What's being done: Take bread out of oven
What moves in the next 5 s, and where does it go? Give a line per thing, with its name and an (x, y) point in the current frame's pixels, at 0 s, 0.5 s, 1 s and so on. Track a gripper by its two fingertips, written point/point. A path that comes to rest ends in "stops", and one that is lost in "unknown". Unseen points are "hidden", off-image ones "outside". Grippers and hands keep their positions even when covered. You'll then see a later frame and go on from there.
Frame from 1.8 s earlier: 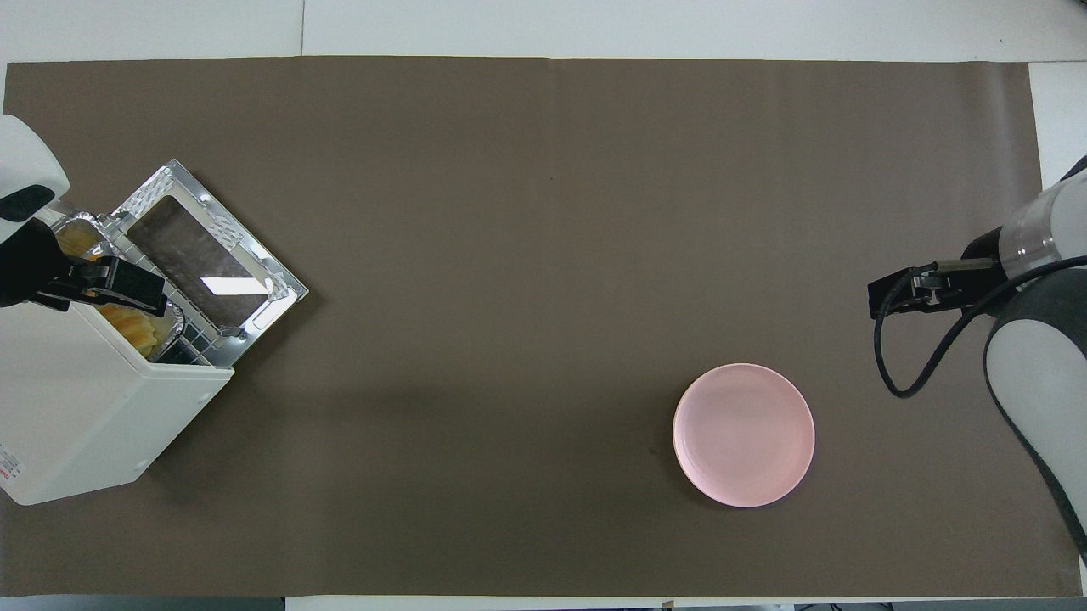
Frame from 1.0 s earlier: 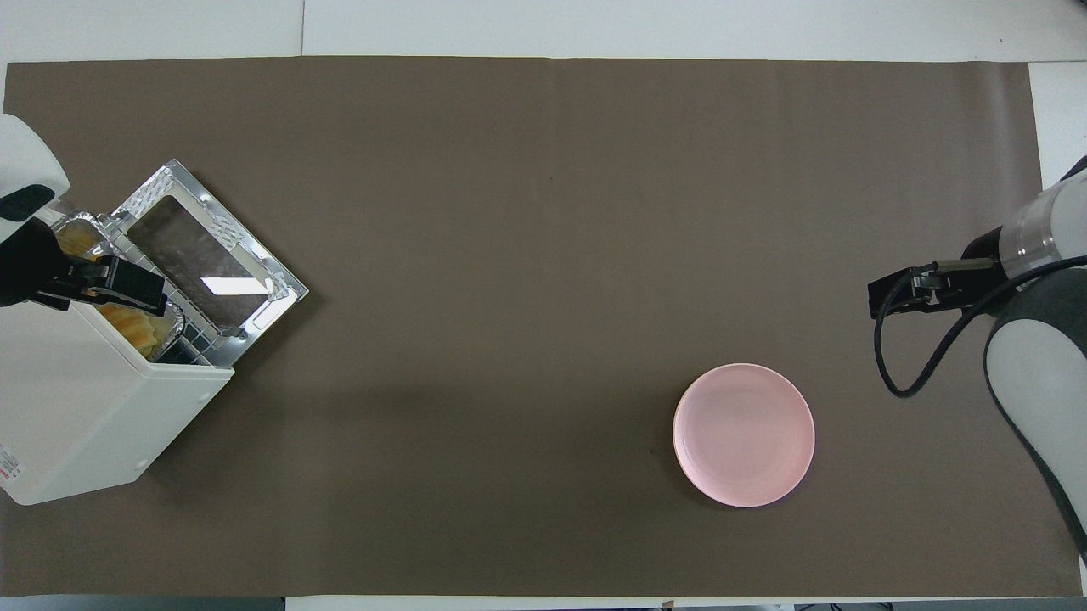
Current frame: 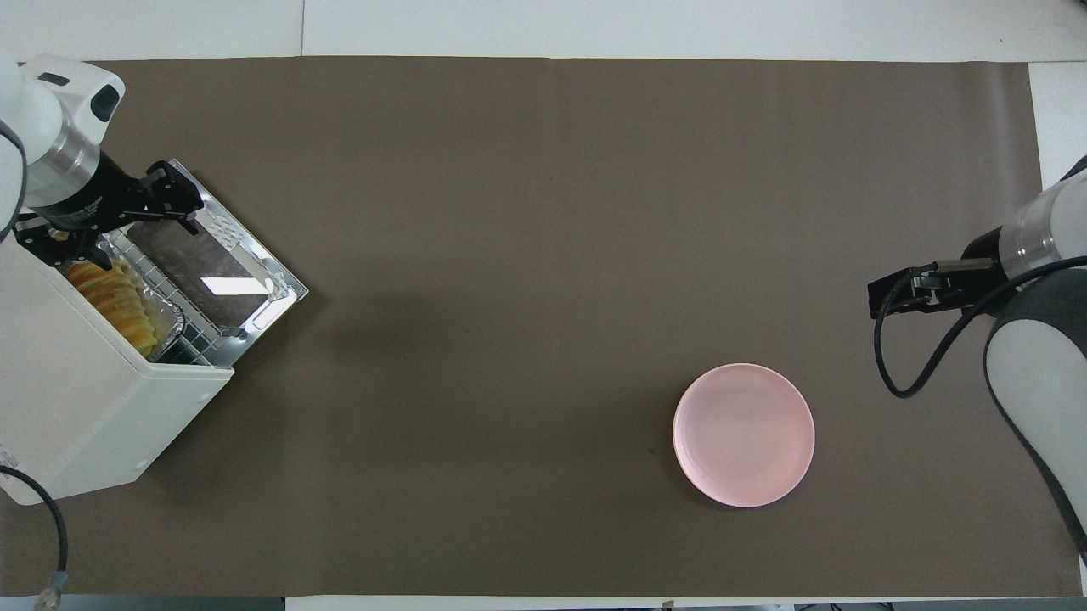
foil tray with bread: (109, 295) (109, 295) (109, 295) (109, 295) (109, 295) (109, 295) (115, 276) (192, 264) (300, 268) (444, 287) (559, 302)
robot's left gripper: (185, 226)/(103, 259) (205, 217)/(137, 254) (185, 243)/(118, 281) (193, 248)/(129, 286) (183, 259)/(134, 290) (150, 280)/(146, 283) (153, 258)/(152, 258) (231, 207)/(230, 207) (401, 243)/(400, 243) (541, 296)/(540, 296) (603, 320)/(602, 320)

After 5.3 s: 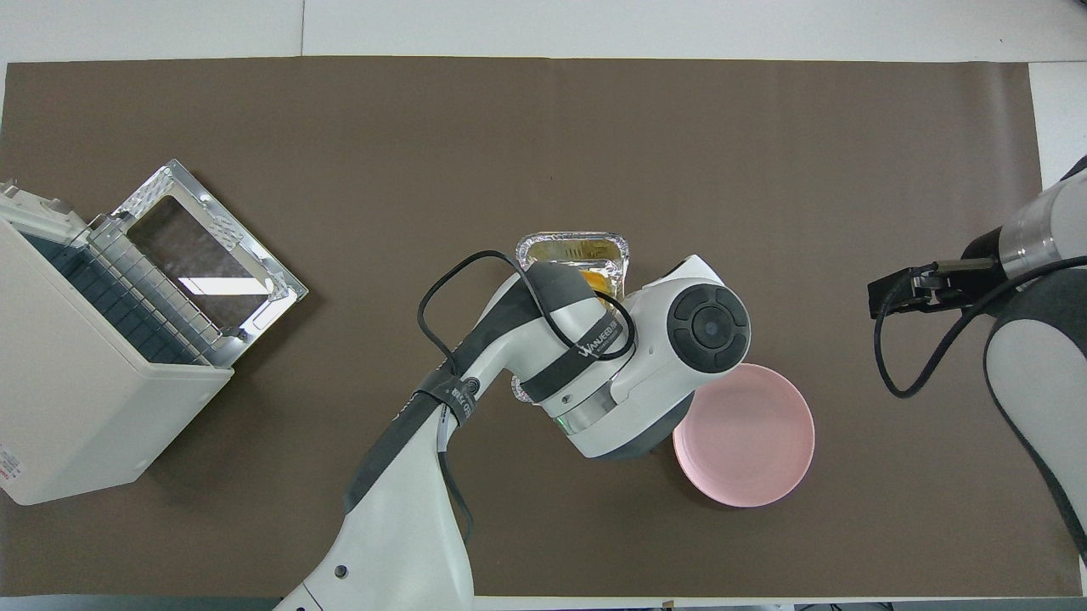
foil tray with bread: (571, 317) (572, 327) (572, 329) (572, 329) (572, 329) (572, 329) (572, 329) (572, 329) (575, 330) (602, 315) (658, 282)
robot's left gripper: (614, 327)/(613, 327) (617, 333)/(608, 332) (617, 274)/(552, 285) (386, 188)/(305, 217) (171, 267)/(77, 282) (136, 335)/(41, 340) (158, 327)/(68, 325) stops
robot's right gripper: (961, 306)/(876, 308) (961, 306)/(876, 308) (961, 306)/(876, 308) (995, 306)/(910, 304) (951, 307)/(868, 314) (759, 318)/(686, 327) (688, 311)/(623, 312) (664, 331)/(604, 328) (645, 344)/(611, 340) (629, 337)/(628, 337) (735, 275)/(733, 275)

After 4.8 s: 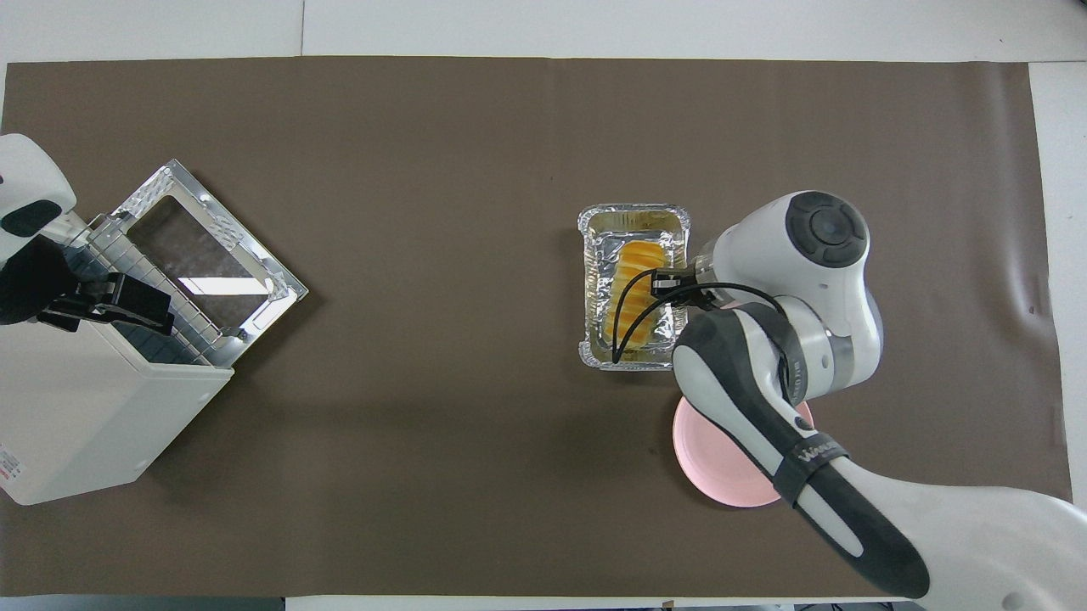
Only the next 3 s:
foil tray with bread: (634, 287) (699, 274) (742, 269) stops
robot's right gripper: (689, 292)/(687, 292) (765, 276)/(764, 276) (787, 284)/(769, 282) (846, 263)/(784, 261) (934, 265)/(853, 269) (1000, 290)/(908, 295) (1034, 304)/(939, 307)

